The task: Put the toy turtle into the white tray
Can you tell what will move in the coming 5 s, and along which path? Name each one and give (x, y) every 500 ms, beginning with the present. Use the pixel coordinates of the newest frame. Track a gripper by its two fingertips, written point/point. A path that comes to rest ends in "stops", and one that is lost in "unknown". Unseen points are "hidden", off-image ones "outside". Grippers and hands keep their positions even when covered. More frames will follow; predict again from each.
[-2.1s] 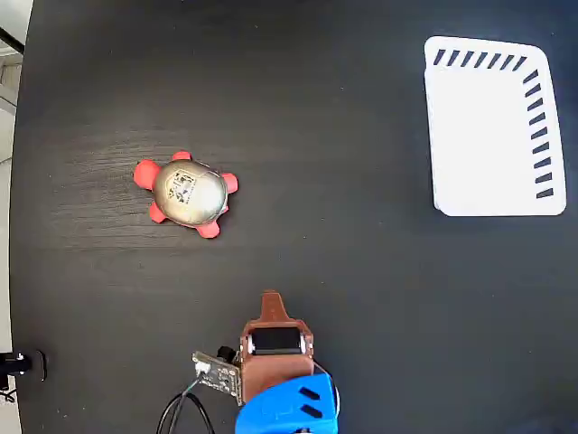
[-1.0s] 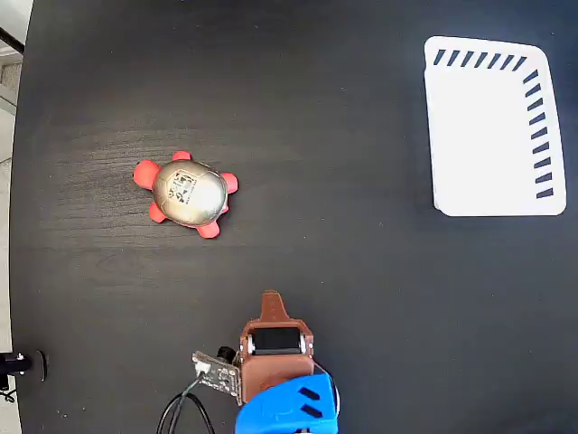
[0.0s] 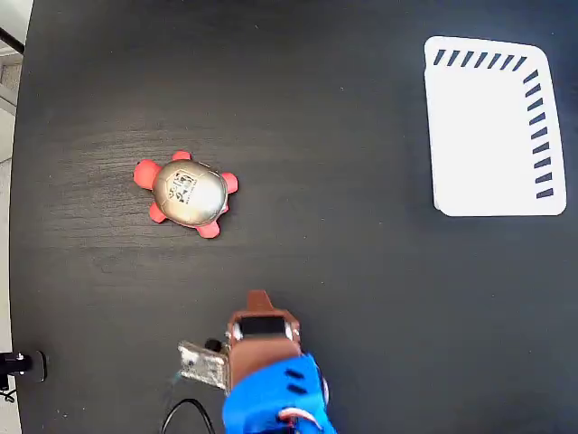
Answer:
red toy turtle with gold shell: (188, 193) (188, 193) (188, 193) (188, 193) (188, 193) (187, 193) (188, 199) (214, 179) (324, 157) (439, 127) (492, 127)
brown robot gripper: (257, 290)/(257, 296) (225, 260)/(225, 267) (213, 199)/(205, 243) (211, 155)/(195, 230) (208, 150)/(189, 226) (205, 155)/(187, 225) (201, 169)/(187, 230) (228, 149)/(212, 213) (342, 126)/(319, 195) (464, 104)/(427, 159) (516, 111)/(475, 157)

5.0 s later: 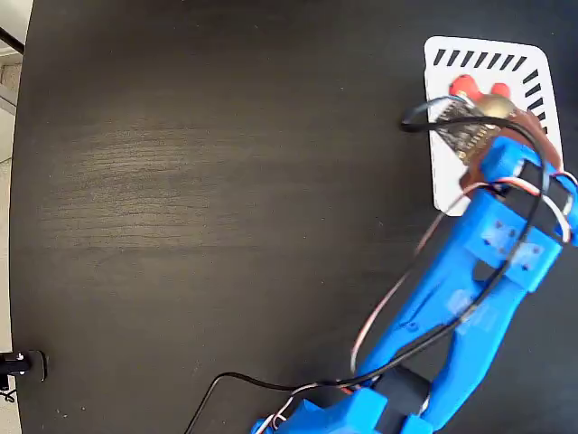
red toy turtle with gold shell: (492, 127) (493, 128) (500, 155) (502, 163) stops
brown robot gripper: (516, 111)/(475, 157) (533, 111)/(475, 159) (531, 112)/(472, 161) (503, 115)/(474, 150) (376, 128)/(370, 139) (254, 203)/(255, 209) (276, 264)/(275, 269) (285, 291)/(283, 296) (307, 310)/(303, 312) (312, 321)/(305, 322) (296, 301)/(292, 304)

